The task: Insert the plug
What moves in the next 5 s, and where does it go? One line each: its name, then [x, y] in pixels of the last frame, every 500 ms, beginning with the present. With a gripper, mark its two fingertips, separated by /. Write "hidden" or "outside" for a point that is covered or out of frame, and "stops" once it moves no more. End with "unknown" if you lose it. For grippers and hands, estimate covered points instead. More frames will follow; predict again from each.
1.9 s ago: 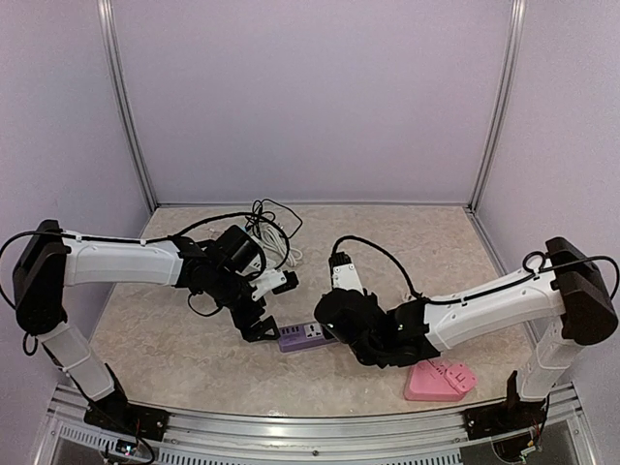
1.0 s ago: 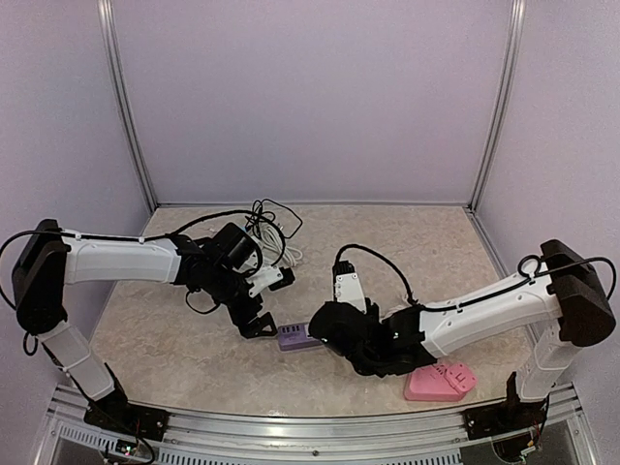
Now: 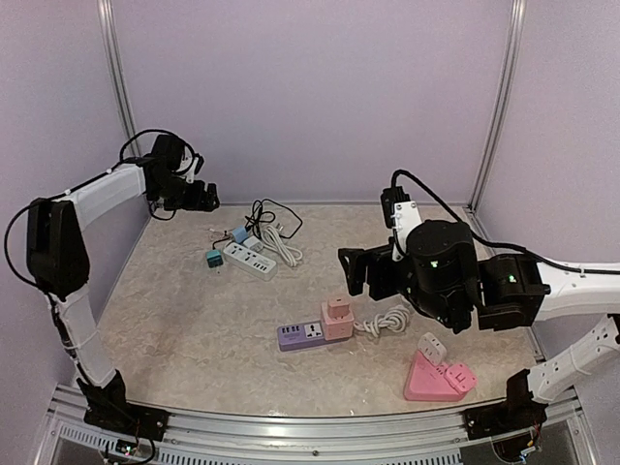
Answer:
teal plug with black cable: [214, 259] [214, 259] [212, 260] hidden [187, 157] [223, 221] [227, 230] [270, 243] [377, 253] [416, 272] [414, 276]
robot's left gripper: [188, 206]/[218, 206] [195, 257]/[221, 254] [198, 263]/[210, 262] [173, 239]/[185, 241] [183, 145]/[190, 165] [228, 213]/[226, 238] [226, 213]/[225, 238] [231, 196]/[230, 257] [288, 250]/[297, 297] [303, 299]/[312, 337] [300, 308]/[313, 331]
robot's right gripper: [340, 252]/[389, 241] [331, 263]/[380, 249] [333, 265]/[382, 251] [347, 249]/[394, 240] [321, 172]/[358, 173] [256, 198]/[281, 204] [226, 223]/[238, 229] [257, 246]/[260, 248] [417, 247]/[421, 249] [419, 274]/[424, 276] [418, 276]/[423, 278]

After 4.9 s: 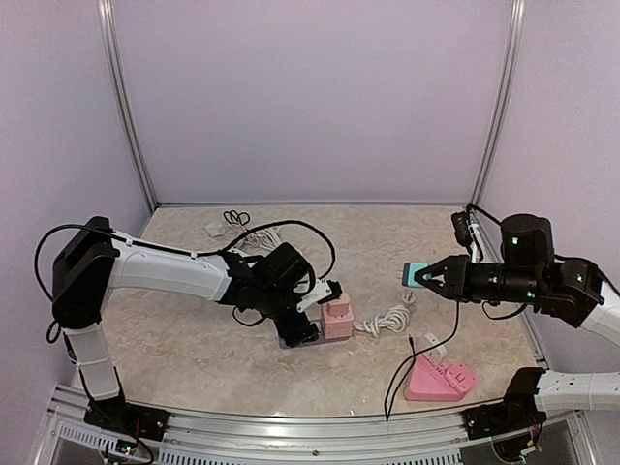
teal plug with black cable: [416, 275] [409, 277] [403, 279] [386, 280] [364, 279] [350, 281] [343, 284] [340, 287] [342, 289] [347, 290] [351, 290]
purple power strip: [314, 333] [314, 333] [316, 334] [295, 315] [283, 305] [281, 305] [281, 305] [281, 305] [290, 311] [303, 319] [314, 327]
pink cube socket: [337, 320] [338, 321] [339, 323] [312, 296] [298, 281] [297, 281] [297, 281] [297, 281] [302, 284] [308, 289] [314, 293]
robot's left gripper: [301, 310]/[314, 338] [288, 306]/[305, 332] [292, 328]/[305, 354] [275, 318]/[287, 330] [258, 310]/[286, 329] [234, 296]/[256, 317] [251, 234]/[236, 271] [298, 260]/[272, 289] [307, 266]/[289, 290] [305, 273]/[294, 295] [312, 284]/[318, 311]
robot's right gripper: [418, 275]/[423, 277] [413, 275]/[418, 277] [405, 278]/[411, 280] [394, 275]/[400, 277] [360, 284]/[365, 282] [352, 283]/[357, 280] [346, 286]/[350, 280] [343, 290]/[346, 285] [343, 291]/[346, 285] [346, 290]/[350, 284] [356, 293]/[359, 287]

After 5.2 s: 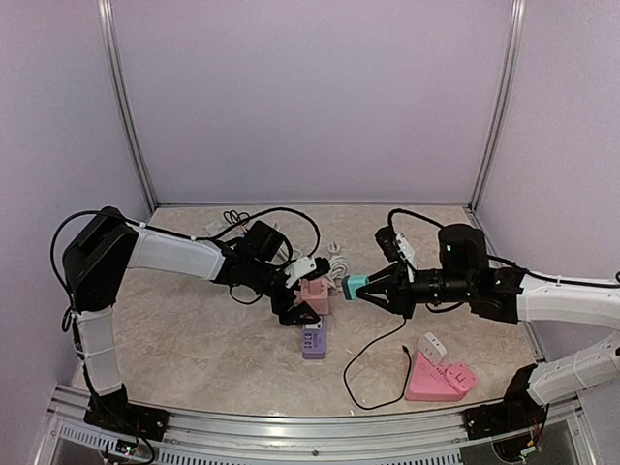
teal plug with black cable: [355, 287] [358, 293] [362, 295] [367, 298] [361, 308] [364, 317] [367, 334] [357, 330] stops
purple power strip: [315, 330] [320, 341] [318, 347] [316, 353] stops
pink cube socket: [315, 296] [320, 306] [318, 312] [316, 318] stops
robot's left gripper: [310, 290]/[317, 320] [316, 290]/[320, 321] [322, 299]/[324, 324] [320, 305]/[319, 328] [315, 308]/[313, 331] [319, 310]/[316, 332] [320, 311]/[318, 334] [322, 311]/[320, 334] [324, 311]/[321, 334] [323, 312]/[320, 335] [320, 312]/[316, 335]
robot's right gripper: [359, 291]/[362, 285] [361, 296]/[364, 291] [371, 293]/[374, 288] [371, 296]/[373, 299] [356, 308]/[357, 313] [364, 307]/[366, 307] [369, 331]/[371, 326] [359, 331]/[360, 325] [356, 334]/[357, 327] [359, 334]/[360, 327] [352, 338]/[353, 330]

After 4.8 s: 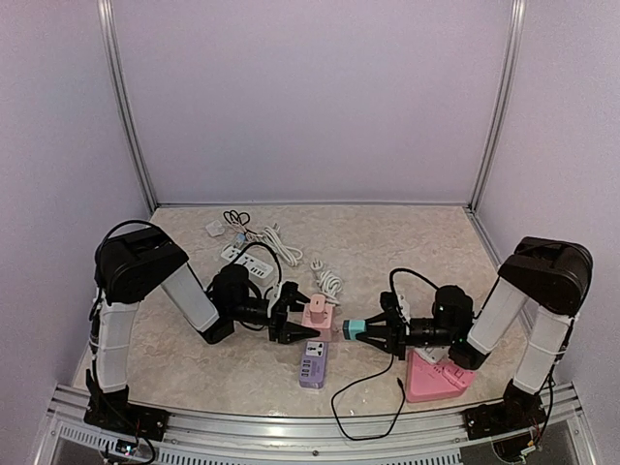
teal plug with black cable: [355, 329] [353, 326] [352, 324] [351, 325] [351, 329] [350, 330] [351, 326] [356, 313] [356, 301] [355, 292] [354, 287]
robot's left gripper: [319, 312]/[316, 335] [320, 312]/[316, 335] [320, 312]/[316, 335] [321, 312]/[317, 335] [321, 312]/[317, 336] [322, 313]/[318, 336] [322, 313]/[318, 336] [317, 313]/[312, 351] [302, 287]/[296, 330] [326, 276]/[322, 312] [341, 281]/[340, 300]
robot's right gripper: [357, 335]/[359, 327] [353, 337]/[354, 329] [354, 334]/[355, 325] [352, 336]/[354, 328] [354, 330]/[355, 322] [353, 335]/[354, 327] [354, 330]/[356, 322] [358, 316]/[360, 307] [363, 298]/[365, 288] [360, 288]/[361, 277] [357, 296]/[358, 285]

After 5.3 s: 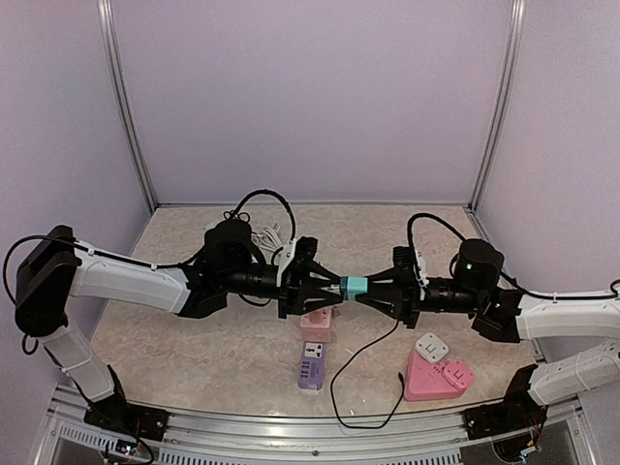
teal plug with black cable: [354, 288] [351, 287] [351, 287] [349, 291] [352, 299] [360, 316] [358, 321] [355, 325] [353, 329] stops
robot's left gripper: [342, 283]/[342, 299] [346, 284]/[346, 299] [345, 287]/[344, 298] [342, 290]/[342, 301] [338, 283]/[336, 321] [312, 292]/[316, 333] [311, 294]/[315, 333] [313, 310]/[316, 341] [316, 314]/[316, 338] stops
robot's right gripper: [357, 296]/[358, 285] [354, 295]/[355, 285] [352, 298]/[358, 268] [351, 297]/[352, 284] [355, 303]/[357, 293] [363, 321]/[365, 312] [359, 327]/[360, 319] [355, 333]/[356, 324] stops

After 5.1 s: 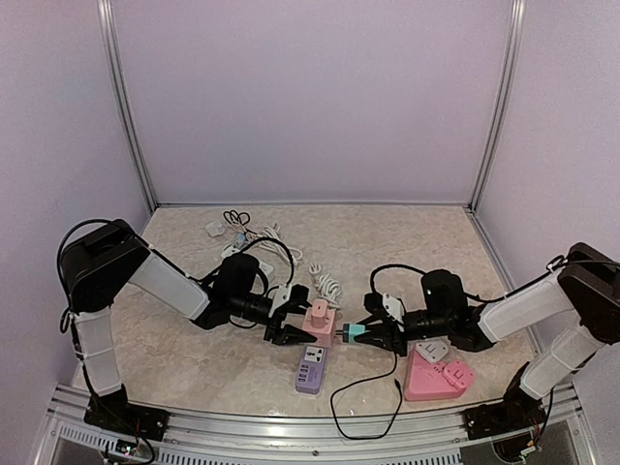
purple power strip: [314, 362] [314, 362] [313, 362] [314, 361] [315, 361] [316, 361] [316, 361] [318, 358] [323, 359] [326, 364] [326, 364]
robot's left gripper: [318, 315]/[314, 338] [318, 315]/[314, 339] [318, 315]/[314, 338] [319, 314]/[316, 338] [320, 314]/[316, 338] [321, 314]/[317, 338] [322, 314]/[318, 338] [324, 314]/[321, 337] [326, 309]/[324, 332] [334, 314]/[332, 353] [308, 313]/[303, 355]
robot's right gripper: [356, 337]/[357, 328] [353, 336]/[354, 328] [353, 337]/[354, 328] [355, 337]/[356, 328] [356, 340]/[357, 331] [356, 337]/[356, 328] [355, 337]/[356, 328] [349, 335]/[350, 327] [350, 332]/[352, 324] [344, 337]/[349, 310] [358, 306]/[375, 268]

